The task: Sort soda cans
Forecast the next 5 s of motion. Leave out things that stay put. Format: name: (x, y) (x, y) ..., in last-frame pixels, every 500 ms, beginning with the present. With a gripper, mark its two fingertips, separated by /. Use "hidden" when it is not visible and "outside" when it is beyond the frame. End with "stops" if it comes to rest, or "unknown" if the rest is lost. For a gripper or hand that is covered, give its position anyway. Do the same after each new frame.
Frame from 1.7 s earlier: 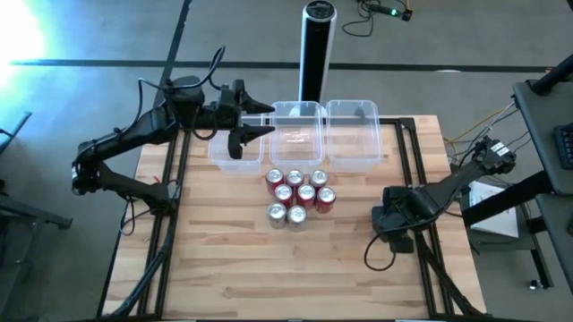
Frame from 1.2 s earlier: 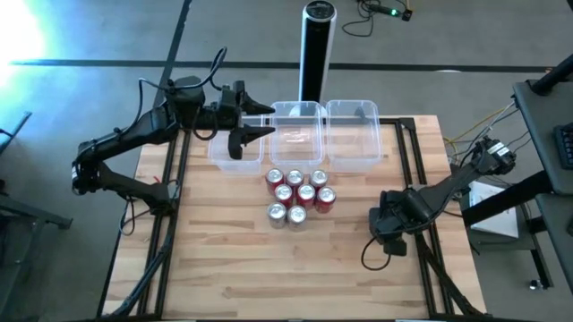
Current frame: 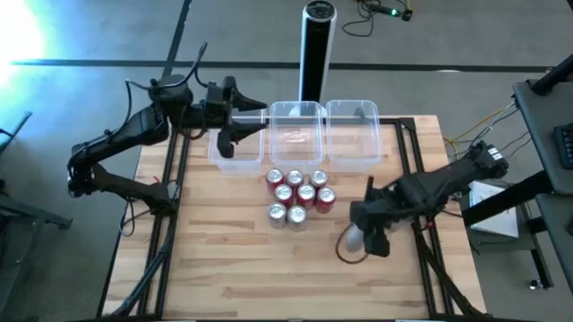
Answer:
tall slim silver can with black top: (356, 236) (342, 172) (338, 118) (347, 124) (345, 123) (344, 122) stops
robot's left gripper: (267, 108)/(267, 124) (257, 104)/(257, 121) (256, 107)/(256, 123) (247, 107)/(249, 122) (246, 107)/(248, 122) (246, 107)/(248, 123) (246, 108)/(248, 124) (246, 108)/(248, 124) (246, 108)/(248, 124) (246, 108)/(248, 124) (256, 110)/(257, 126)
robot's right gripper: (364, 239)/(364, 224) (343, 181)/(347, 167) (342, 122)/(350, 111) (350, 125)/(357, 114) (343, 122)/(352, 114) (339, 121)/(349, 114) (338, 121)/(348, 114) (338, 124)/(348, 117) (336, 124)/(347, 116) (336, 118)/(350, 107) (347, 132)/(360, 117)

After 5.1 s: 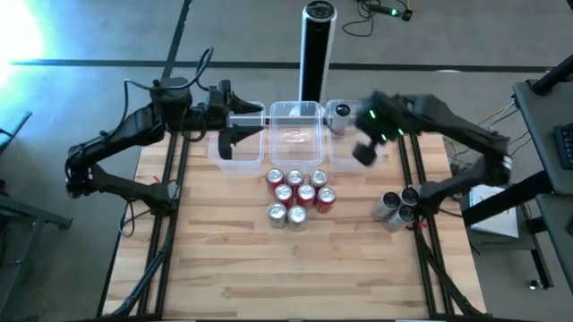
tall slim silver can with black top: (386, 206) (386, 206) (386, 206) (386, 206) (385, 205) (383, 204) (359, 166) (346, 128) (347, 124) (350, 124) (352, 124)
robot's left gripper: (262, 111)/(263, 126) (278, 118)/(278, 133) (288, 128)/(287, 142) (289, 128)/(288, 142) (288, 128)/(288, 142) (288, 128)/(287, 142) (289, 125)/(288, 139) (289, 127)/(288, 140) (283, 127)/(282, 140) stops
robot's right gripper: (353, 150)/(363, 132) (378, 193)/(385, 174) (386, 208)/(391, 188) (389, 210)/(396, 191) (384, 210)/(391, 194) (384, 210)/(389, 197) (356, 179)/(362, 166) (352, 128)/(362, 118) (355, 132)/(364, 122) (354, 130)/(361, 120) (355, 125)/(361, 115)

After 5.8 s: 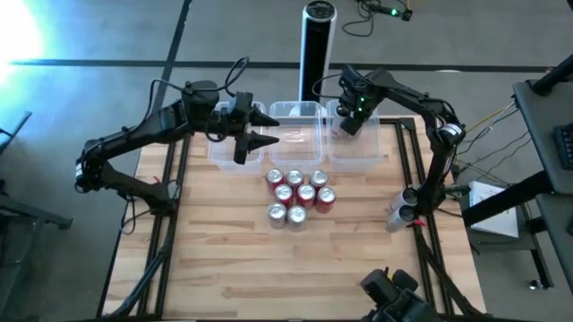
tall slim silver can with black top: (404, 201) (404, 201) (404, 201) (404, 201) (404, 201) (404, 201) (404, 201) (391, 198) (360, 164) (334, 133) (346, 122)
robot's right gripper: (353, 126)/(361, 117) (352, 124)/(363, 111) (355, 120)/(369, 107) (374, 161)/(391, 151) (386, 190)/(404, 182) (394, 198)/(412, 188) (401, 206)/(416, 197) (389, 198)/(402, 193) (362, 172)/(372, 166) (344, 134)/(355, 127) (353, 120)/(365, 112)

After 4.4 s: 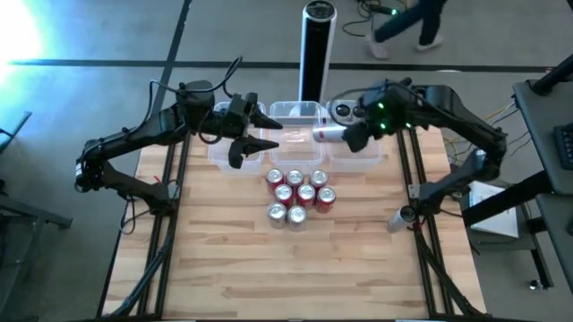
tall slim silver can with black top: (332, 134) (344, 123) (353, 129) (358, 134) stops
robot's left gripper: (282, 129)/(279, 144) (281, 132)/(279, 146) (281, 132)/(279, 146) (281, 132)/(279, 146) (281, 135)/(278, 148) (280, 135)/(278, 148) (280, 137)/(278, 150) (280, 136)/(278, 149) (294, 133)/(293, 144) (302, 146)/(302, 156) (303, 168)/(301, 181)
robot's right gripper: (344, 137)/(355, 130) (351, 122)/(362, 114) (364, 133)/(375, 125) (361, 138)/(372, 129) (360, 137)/(370, 128) (357, 140)/(367, 131) (356, 139)/(368, 129) (357, 131)/(372, 120) (357, 152)/(367, 137) (373, 187)/(380, 173) (382, 204)/(393, 186)

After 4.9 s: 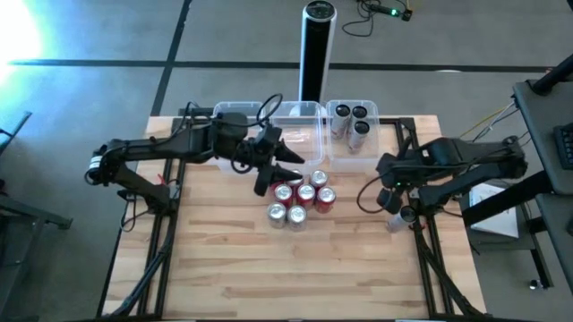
tall slim silver can with black top: (401, 218) hidden (401, 218) (401, 218) (397, 220) (372, 210) (346, 146) (343, 129) (343, 133) stops
robot's left gripper: (304, 163)/(302, 175) (307, 194)/(303, 209) (330, 197)/(329, 213) (334, 193)/(334, 207) (335, 190)/(335, 204) (326, 186)/(325, 201) (316, 192)/(313, 208) (312, 216)/(309, 233) (311, 215)/(308, 232) (311, 211)/(309, 227) (311, 208)/(310, 224)
robot's right gripper: (381, 197)/(391, 179) (388, 217)/(398, 197) (401, 222)/(406, 200) (404, 224)/(409, 203) (402, 224)/(408, 209) (369, 223)/(375, 210) (348, 144)/(358, 131) (349, 137)/(355, 125) (340, 137)/(344, 124) (342, 141)/(344, 129) (343, 142)/(345, 129)

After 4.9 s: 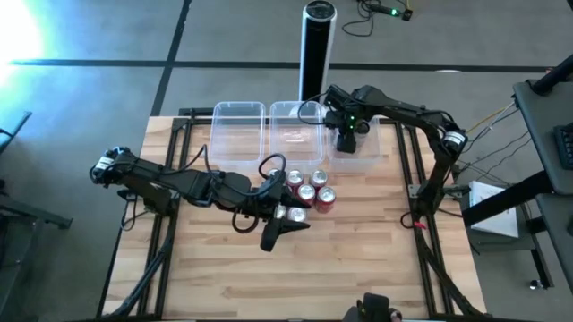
short silver soda can: (278, 216) (278, 216) (278, 216) (278, 216) (278, 216) (280, 216) hidden hidden hidden (263, 180) (235, 133)
robot's left gripper: (311, 208)/(310, 224) (305, 208)/(305, 225) (261, 194)/(264, 209) (260, 206)/(264, 218) (267, 207)/(272, 223) (286, 207)/(293, 224) (283, 210)/(289, 226) (276, 215)/(284, 231) (275, 215)/(282, 230) (267, 189)/(274, 207) (231, 121)/(245, 131)
robot's right gripper: (342, 141)/(344, 128) (344, 143)/(347, 127) (349, 139)/(357, 121) (331, 182)/(338, 163) (322, 196)/(329, 181) stops

